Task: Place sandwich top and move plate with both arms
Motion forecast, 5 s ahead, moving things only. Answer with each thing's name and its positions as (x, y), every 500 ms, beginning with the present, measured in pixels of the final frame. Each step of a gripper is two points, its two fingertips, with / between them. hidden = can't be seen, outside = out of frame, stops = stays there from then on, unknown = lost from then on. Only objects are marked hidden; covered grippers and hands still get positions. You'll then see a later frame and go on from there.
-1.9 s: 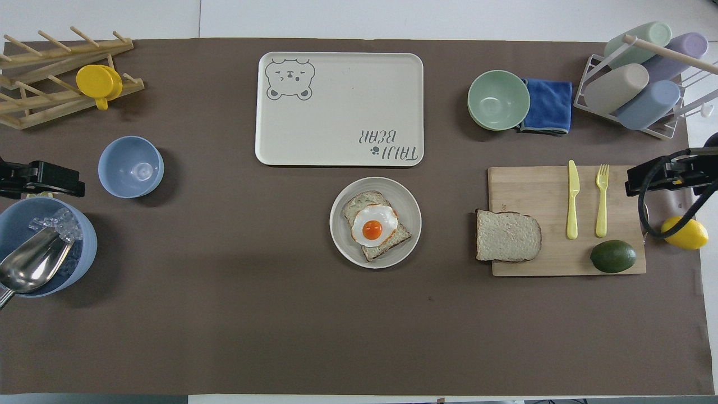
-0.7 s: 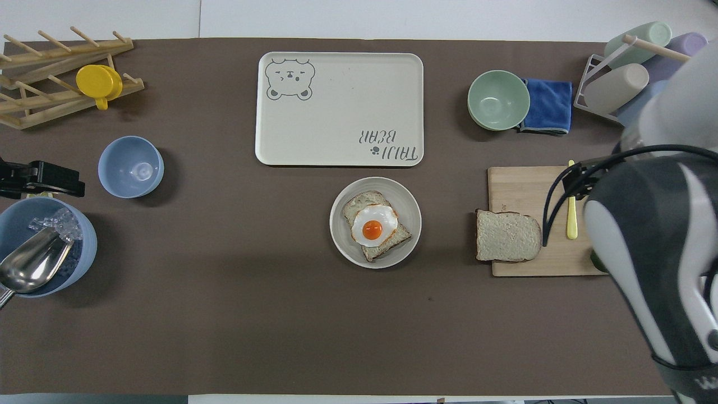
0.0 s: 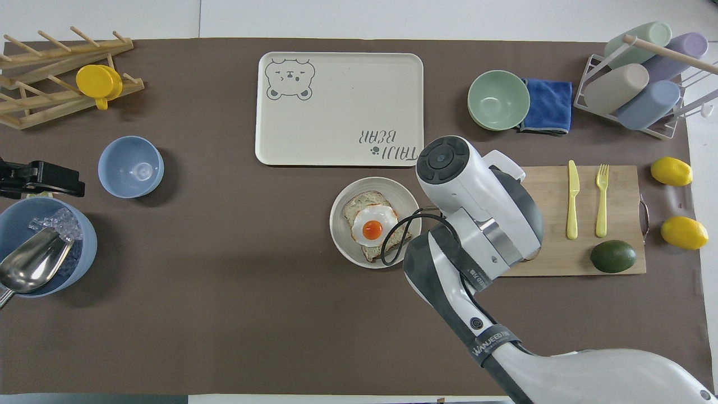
plain bread slice: (508, 236) (508, 236) (508, 236) (508, 236) (493, 232) (468, 241) (427, 239) (388, 231) (377, 226) (379, 221) (379, 217)
robot's right gripper: (512, 227)/(467, 227) (504, 238)/(463, 236) (505, 245)/(465, 242) (501, 246)/(482, 246) (488, 240)/(482, 240) (465, 258)/(461, 259) (433, 257)/(428, 258) (390, 246)/(385, 247) (392, 242)/(388, 243) (394, 236)/(389, 237) (380, 234)/(376, 235)

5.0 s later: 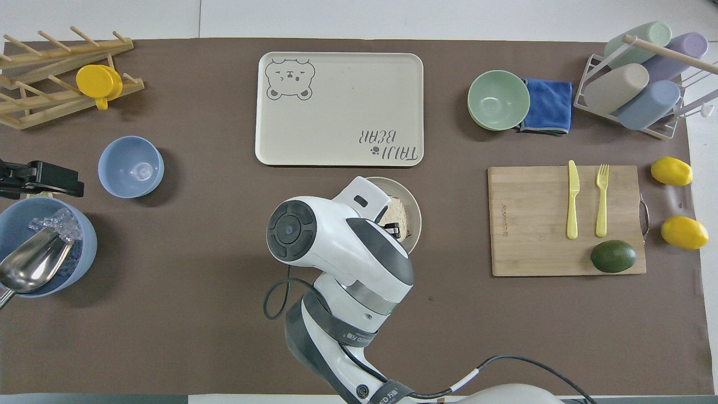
plain bread slice: (379, 217) (380, 212) (380, 211) (380, 211) (380, 211) (380, 211) (380, 211) (380, 211) (380, 211) (378, 210) (376, 202)
robot's left gripper: (76, 190)/(16, 193) (76, 190)/(16, 193) (76, 190)/(16, 193) (87, 189)/(30, 193) (168, 181)/(122, 192) (277, 185)/(236, 196) (326, 201)/(288, 208) (337, 210)/(302, 214) (334, 215)/(313, 219) (337, 224)/(333, 225) (332, 219)/(330, 220)
robot's right gripper: (380, 234)/(376, 235) (373, 223)/(353, 225) (354, 222)/(323, 223) (469, 182)/(417, 182) (583, 202)/(524, 201) (609, 205)/(550, 206) (646, 210)/(587, 213) (685, 207)/(623, 208) (675, 193)/(615, 197) (663, 192)/(604, 197) (677, 189)/(616, 192)

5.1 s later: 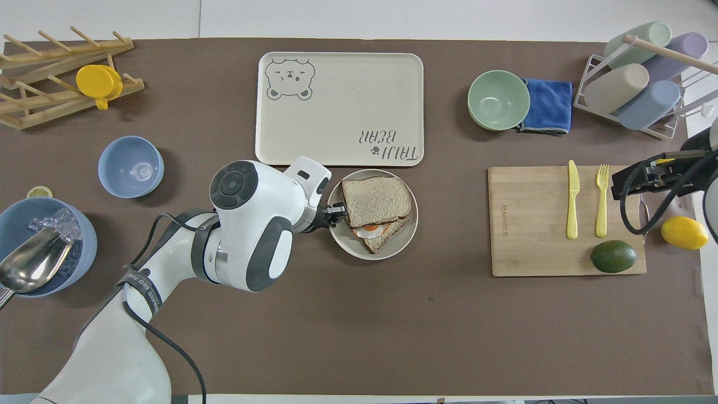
plain bread slice: (376, 201) (344, 152) (319, 84) (333, 85) (335, 92) stops
round white plate: (372, 214) (343, 169) (322, 101) (335, 99) (339, 107) stops
bread slice with fried egg: (374, 218) (345, 173) (324, 105) (337, 104) (340, 110) stops
robot's left gripper: (327, 216)/(325, 217) (283, 159)/(281, 160) (280, 119)/(278, 121) (300, 117)/(298, 119) (301, 123)/(298, 125) (285, 113)/(258, 131) (193, 106)/(151, 127) (87, 155)/(28, 168) (78, 189)/(17, 194) (73, 177)/(10, 178) (83, 193)/(21, 194)
robot's right gripper: (681, 188)/(620, 191) (689, 188)/(627, 190) (697, 190)/(635, 191) stops

